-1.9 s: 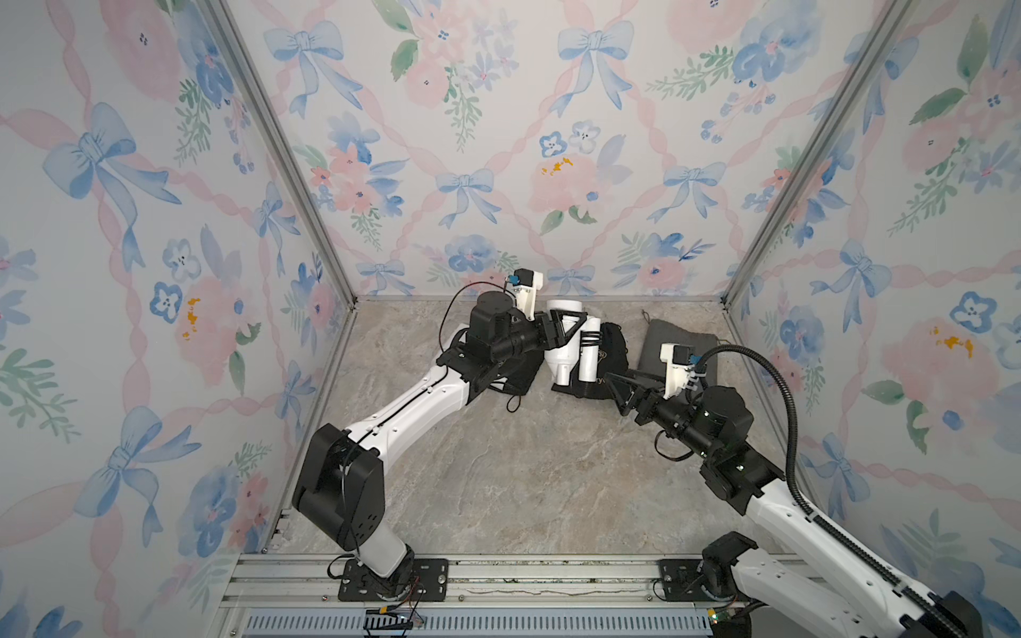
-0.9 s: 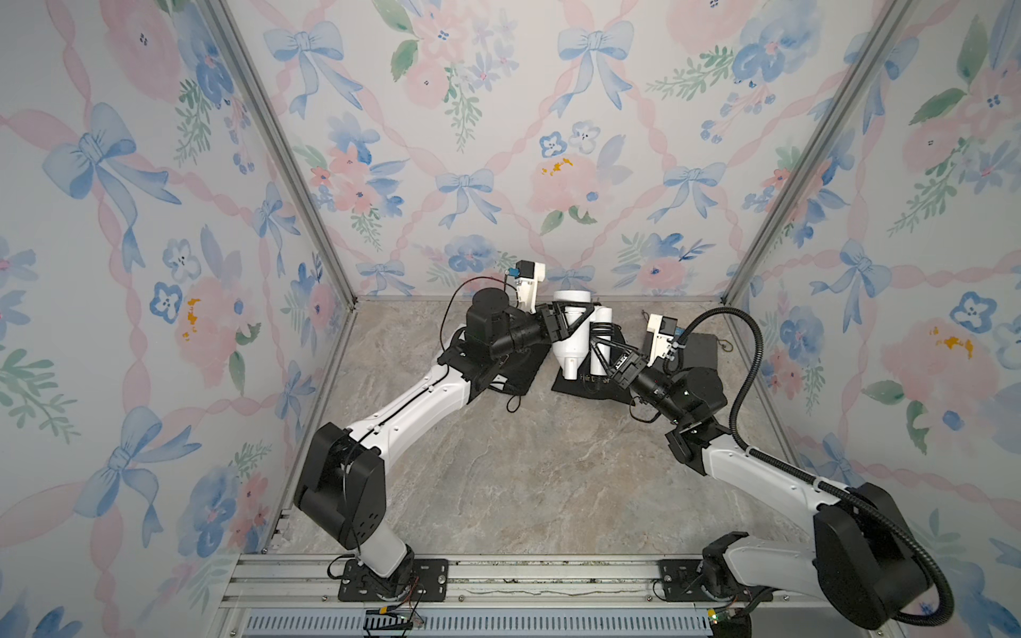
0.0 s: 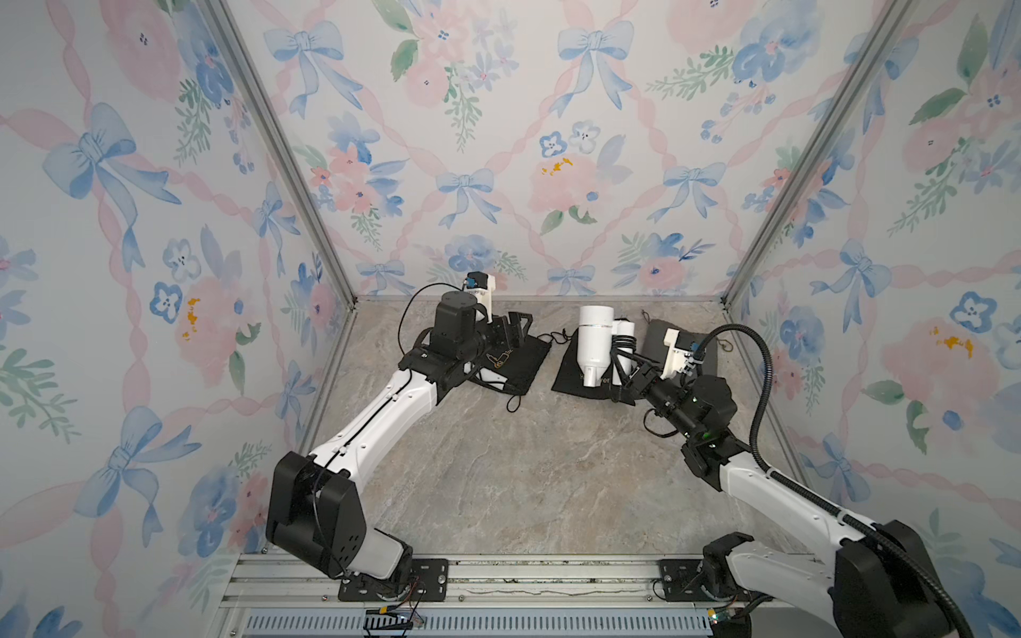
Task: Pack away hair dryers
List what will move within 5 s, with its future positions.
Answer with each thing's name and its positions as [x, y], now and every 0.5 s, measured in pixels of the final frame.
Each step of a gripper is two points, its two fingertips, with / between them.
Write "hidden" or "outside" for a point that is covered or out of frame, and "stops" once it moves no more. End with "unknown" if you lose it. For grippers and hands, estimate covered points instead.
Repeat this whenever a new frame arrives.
white folded hair dryer: [601, 343] [616, 372] [616, 378] [617, 384] [615, 389] [614, 389] [614, 389] [613, 392] [609, 401] [608, 410] [593, 429]
robot's left gripper: [501, 320]/[531, 319] [485, 360]/[516, 363] [513, 358]/[541, 366] [514, 369]/[533, 375] [517, 369]/[528, 372] [516, 365]/[534, 369] [521, 365]/[532, 368] [526, 364]/[527, 364] [528, 364]/[529, 364] [535, 384]/[536, 385] [528, 372]/[529, 372]
robot's right gripper: [614, 350]/[623, 351] [629, 378]/[642, 379] [631, 387]/[644, 387] [631, 390]/[644, 390] [626, 393]/[639, 393] [626, 393]/[639, 393] [627, 393]/[639, 392] [626, 395]/[639, 394] [619, 403]/[632, 401] [618, 412]/[632, 410] [600, 430]/[613, 426]

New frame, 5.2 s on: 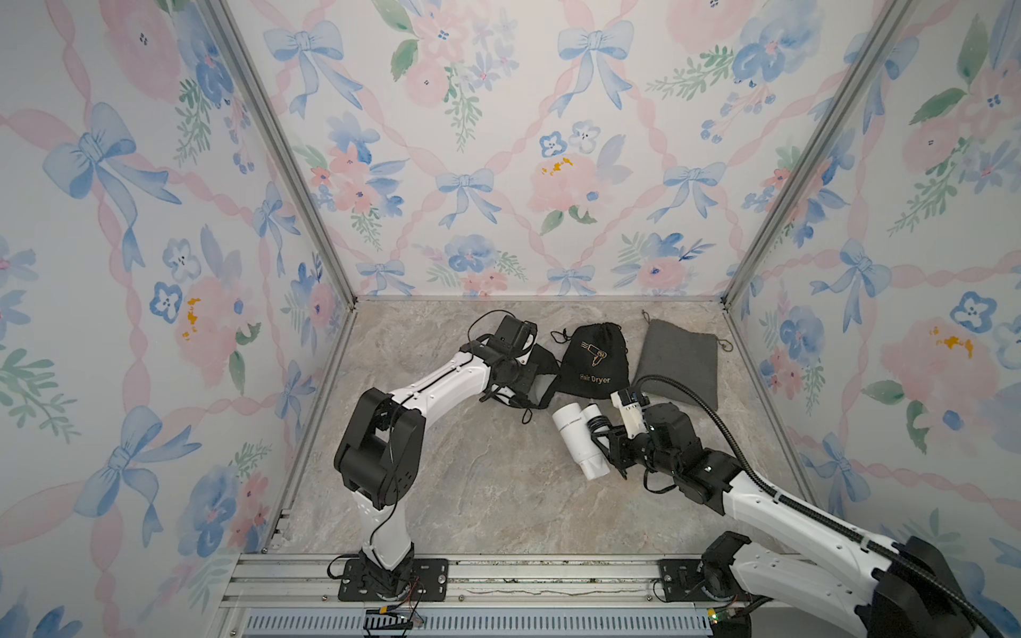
white folded hair dryer: [585, 437] [568, 427] [562, 427] [563, 421] [563, 427] [569, 433] [573, 431] [565, 430] [558, 427] stops
black drawstring bag: [520, 372] [523, 381] [523, 383] [525, 383] [527, 383] [532, 386] [541, 392] stops
white hair dryer with extended handle: [483, 370] [490, 383] [493, 392] [496, 396] [499, 399] [500, 401] [501, 402] stops
robot's left gripper: [524, 377]/[525, 377] [526, 384]/[527, 384] [531, 384]/[532, 385] [536, 383]/[537, 383] [539, 379]/[540, 379] [539, 382]/[540, 383] [547, 391]/[548, 392] stops
robot's right gripper: [592, 437]/[605, 432] [572, 426]/[586, 419] [565, 426]/[579, 418] [568, 422]/[583, 413] [561, 430]/[575, 419] [579, 437]/[594, 426] [582, 435]/[597, 424] [570, 441]/[582, 428] [561, 429]/[573, 416] stops

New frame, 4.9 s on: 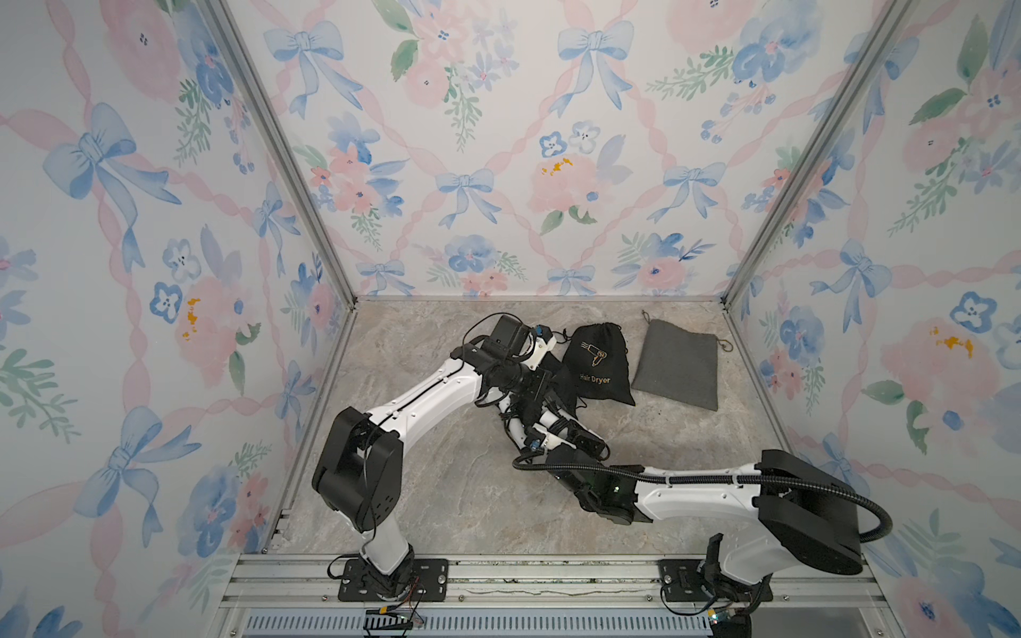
robot's right gripper: [563, 435]/[572, 421] [568, 427]/[579, 414] [566, 430]/[577, 416] [559, 425]/[570, 412] [553, 427]/[564, 414] [554, 431]/[574, 411] [559, 428]/[588, 406] [575, 445]/[603, 425] [562, 460]/[585, 438] [560, 444]/[572, 433] [566, 438]/[577, 428]

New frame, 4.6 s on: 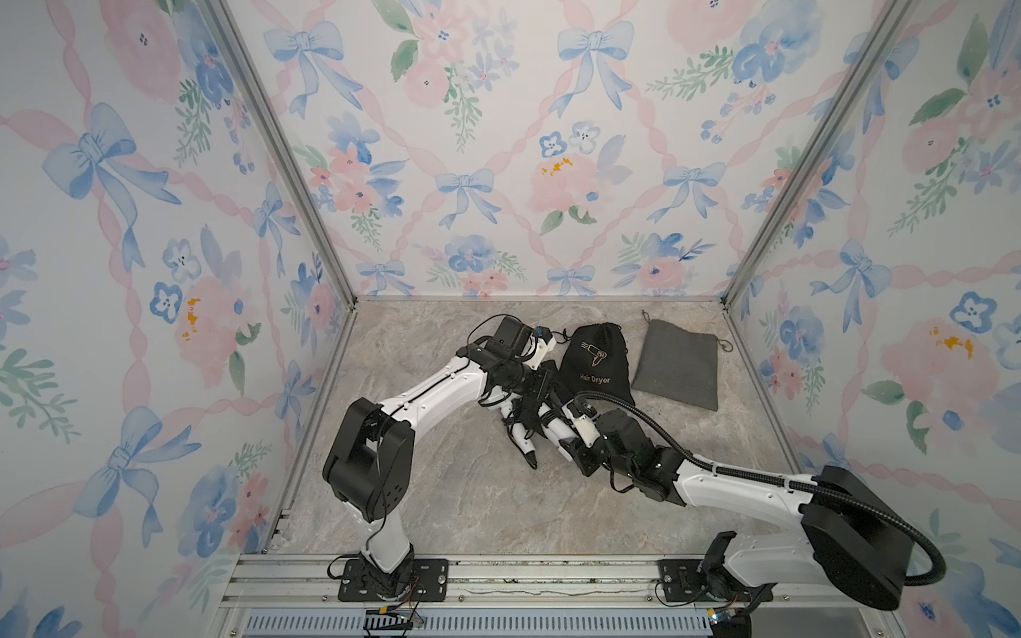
white folded hair dryer: [558, 427] [569, 419] [578, 412] [580, 409] [582, 406] [578, 399] [573, 395] [571, 396] [568, 404] [567, 413] [560, 423]
black drawstring bag: [539, 392] [545, 391] [550, 391] [556, 392] [562, 393] [565, 389] [565, 388] [565, 390] [564, 398] [564, 404] [566, 413]
robot's left gripper: [550, 389]/[552, 389] [558, 390]/[560, 391] [563, 386]/[565, 387] [586, 379]/[588, 379] [581, 397]/[583, 397] [589, 382]/[591, 383] [572, 407]/[574, 408] [583, 388]/[585, 389] [560, 382]/[562, 383] [549, 383]/[551, 384] [538, 399]/[540, 399]
robot's right gripper: [561, 442]/[572, 432] [566, 434]/[579, 425] [583, 420]/[597, 414] [585, 413]/[600, 409] [594, 398]/[609, 397] [583, 386]/[597, 388] [586, 378]/[600, 381] [583, 378]/[596, 382] [570, 383]/[597, 388] [584, 417]/[614, 414] [599, 430]/[630, 427]

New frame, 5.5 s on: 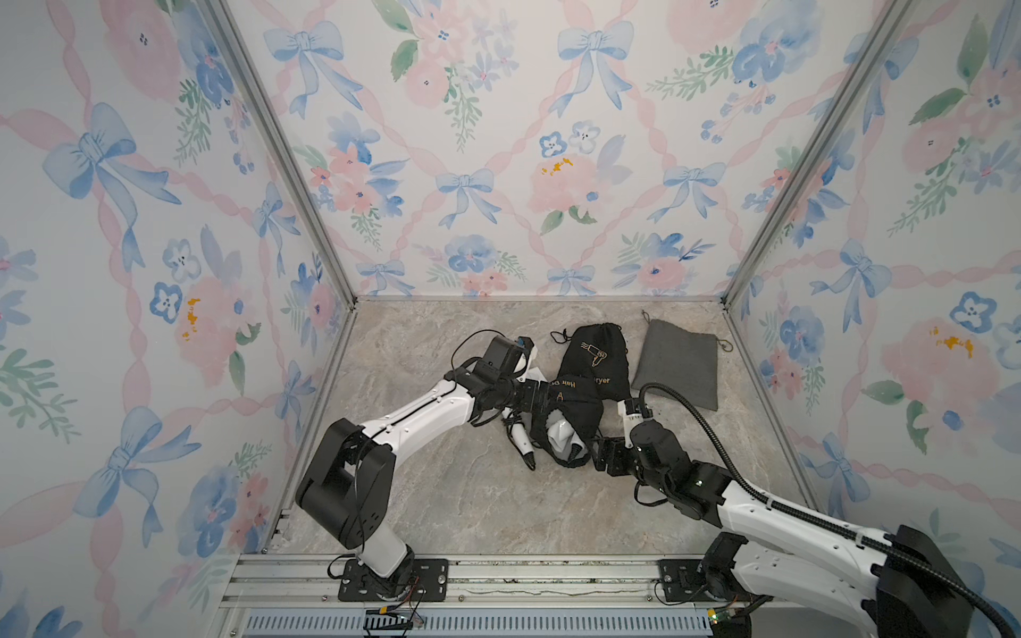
robot's left gripper: [521, 393]/[552, 399] [507, 397]/[539, 402] [514, 423]/[542, 434] [528, 428]/[556, 429] [531, 433]/[558, 430] [506, 426]/[533, 420] [502, 408]/[531, 413] [521, 421]/[541, 447] [518, 445]/[532, 471] [528, 442]/[541, 467] [532, 448]/[540, 464]
robot's right gripper: [588, 442]/[617, 440] [594, 437]/[621, 438] [612, 440]/[637, 445] [613, 443]/[638, 448] [616, 445]/[641, 450] [615, 448]/[640, 453] [616, 448]/[641, 452] [615, 445]/[641, 449] [621, 441]/[645, 445] stops

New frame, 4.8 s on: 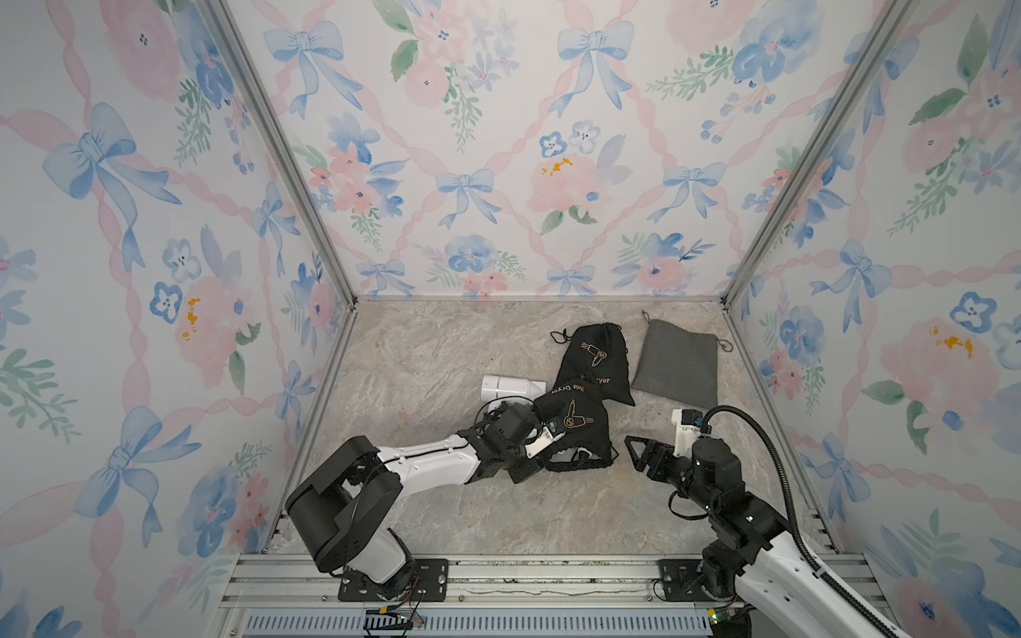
white folded hair dryer: [571, 434] [571, 434] [572, 433] [573, 432] [573, 432] [573, 432] [574, 431] [579, 414] [583, 390] hidden hidden
black drawstring bag: [571, 426] [571, 426] [572, 425] [573, 424] [573, 424] [573, 424] [574, 423] [576, 409] [581, 388] [587, 383] [593, 394]
robot's left gripper: [530, 445]/[542, 466] [534, 457]/[535, 458] [531, 438]/[532, 439] [533, 434]/[534, 435] [538, 436]/[539, 437] [540, 434]/[540, 435] [538, 430]/[539, 431] [514, 406]/[515, 407] [503, 368]/[504, 368] [535, 327]/[536, 328] [517, 332]/[518, 333]
robot's right gripper: [626, 439]/[650, 445] [627, 439]/[650, 445] [624, 448]/[646, 458] [618, 445]/[631, 466] [610, 449]/[615, 467] [613, 455]/[613, 456] [628, 448]/[628, 448] [670, 434]/[670, 435] [693, 406]/[693, 407] [711, 335]/[711, 336] [718, 334]/[719, 334]

